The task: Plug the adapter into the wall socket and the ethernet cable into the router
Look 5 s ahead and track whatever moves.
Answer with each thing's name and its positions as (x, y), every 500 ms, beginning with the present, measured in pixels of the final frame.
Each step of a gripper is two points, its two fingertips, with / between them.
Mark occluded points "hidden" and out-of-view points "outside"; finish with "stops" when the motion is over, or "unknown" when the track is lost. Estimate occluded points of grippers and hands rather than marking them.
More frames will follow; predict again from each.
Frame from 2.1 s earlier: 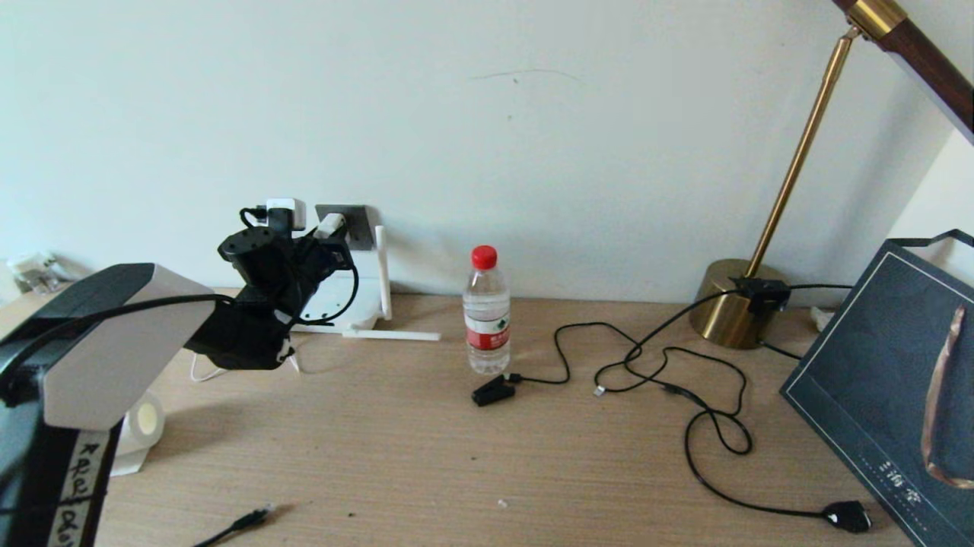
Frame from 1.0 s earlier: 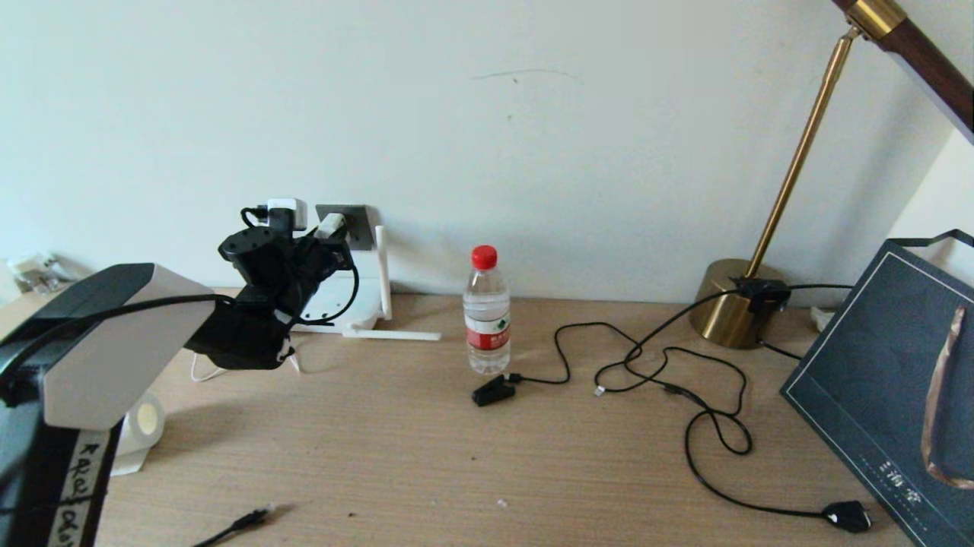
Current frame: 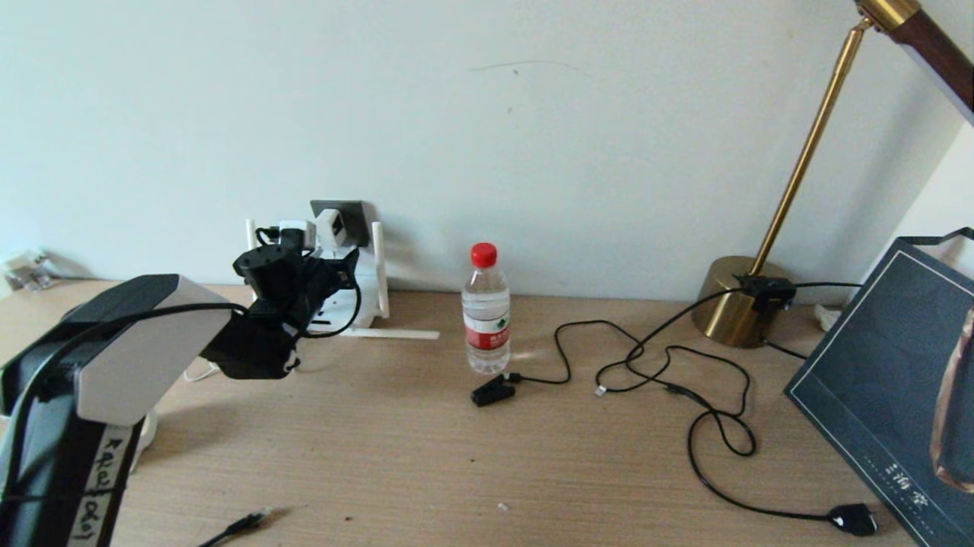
robot's left gripper: (310, 238)/(345, 238) (304, 236)/(349, 237) (301, 234)/(351, 235) (292, 257)/(350, 261) (244, 268)/(305, 275) (206, 329)/(208, 329) (197, 377)/(199, 376) (190, 426)/(193, 428) (181, 522)/outside (184, 480)/(212, 544) (194, 478)/outside

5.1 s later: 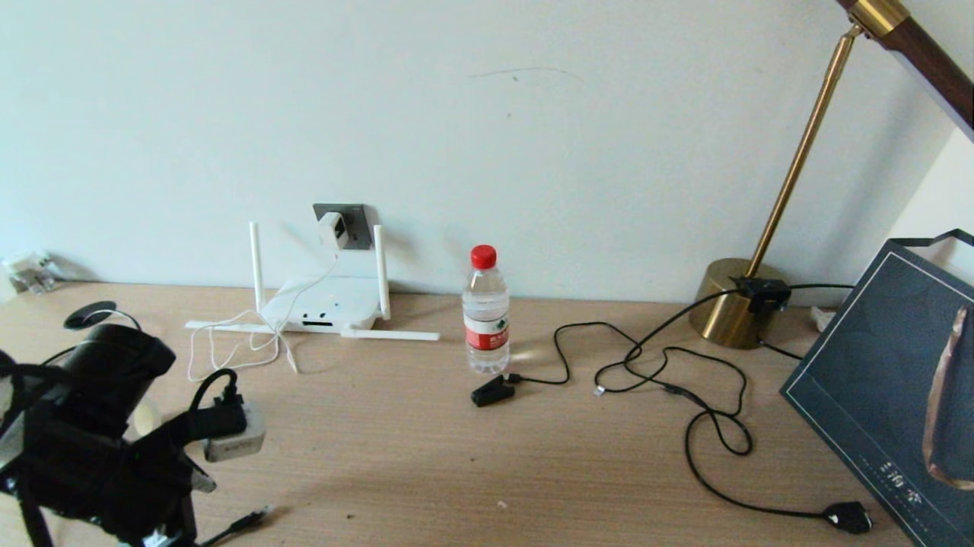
black ethernet cable: (237, 527) (237, 527) (237, 527) (237, 527) (247, 521) (269, 506) (292, 491) (325, 475) (365, 459) (363, 435) (348, 422)
white paper roll: (100, 433) hidden hidden hidden hidden hidden (180, 435) hidden hidden hidden (179, 438)
robot's left gripper: (195, 479)/outside (203, 478)/outside (213, 477)/outside (215, 502)/(223, 531) (229, 510)/(229, 514) (302, 435)/(303, 440) (301, 440)/(303, 446) (311, 443)/(312, 450) (366, 422)/(367, 428) (377, 410)/(379, 416) (399, 345)/(401, 348)

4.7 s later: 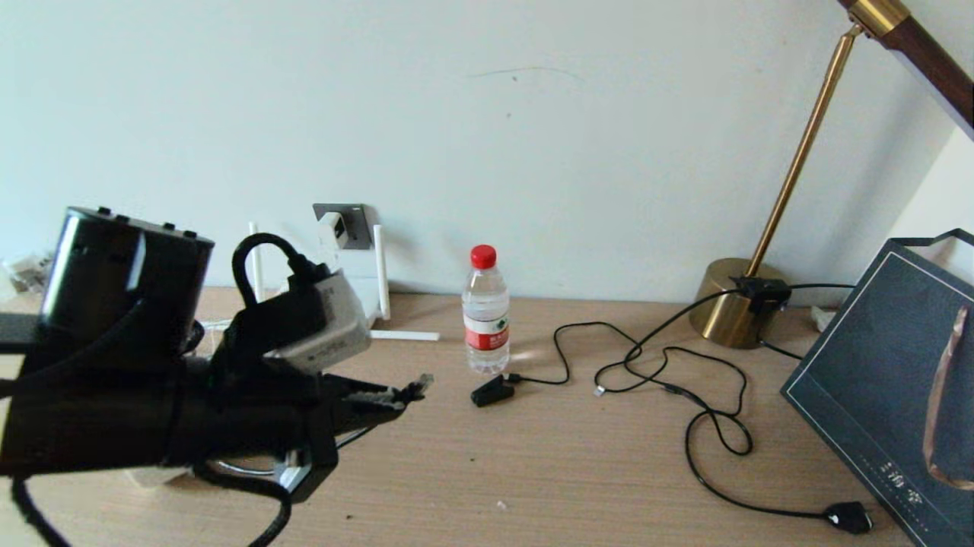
black ethernet cable: (353, 436) (343, 409) (340, 415) (339, 418) (353, 398) (364, 382) (374, 366) (391, 362) stops
robot's left gripper: (386, 380)/(388, 384) (405, 338)/(407, 341) (387, 366)/(389, 369) (390, 363)/(391, 367) (437, 326)/(439, 330) (451, 322)/(453, 326) (470, 289)/(472, 293) (495, 282)/(496, 286) stops
robot's right gripper: outside outside outside (748, 277)/(749, 278) (584, 307)/(590, 308) (509, 322)/(549, 328) (475, 308)/(532, 321) (470, 295)/(532, 312) (479, 288)/(541, 308) (489, 292)/(535, 307) (502, 283)/(506, 285)

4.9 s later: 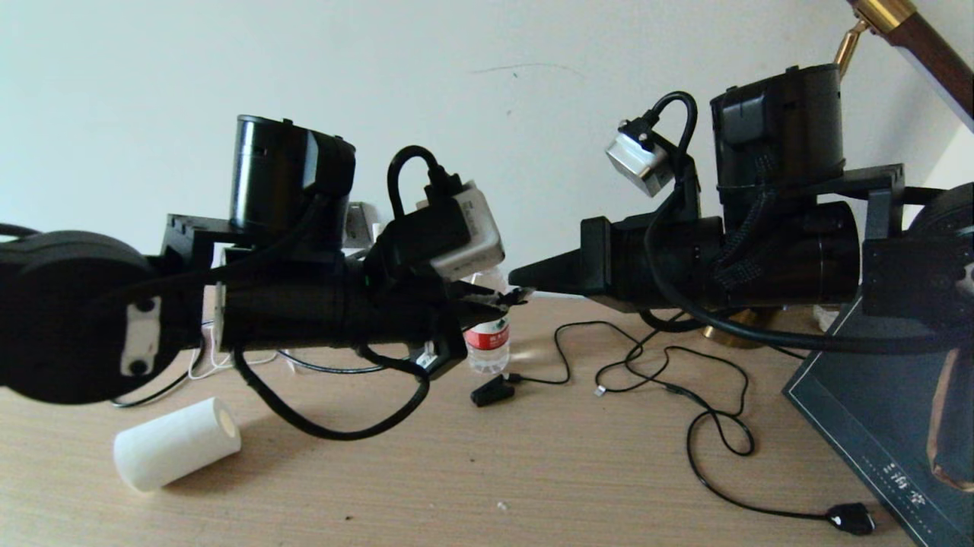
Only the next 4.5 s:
black ethernet cable: (393, 362) (393, 364) (393, 366) (395, 355) (399, 328) (400, 310) (403, 284) stops
robot's left gripper: (492, 286)/(493, 291) (493, 290)/(495, 294) (486, 274)/(502, 314) (463, 265)/(494, 340) (439, 228)/(483, 321) (440, 198)/(478, 309) (440, 173)/(478, 289) (449, 153)/(488, 269) (463, 144)/(502, 258) (476, 176)/(495, 231)
robot's right gripper: (500, 285)/(514, 290) (500, 287)/(504, 288) (501, 292)/(505, 293) (501, 279)/(505, 282) (499, 262)/(502, 268) (505, 246)/(508, 254) (511, 224)/(513, 232) stops

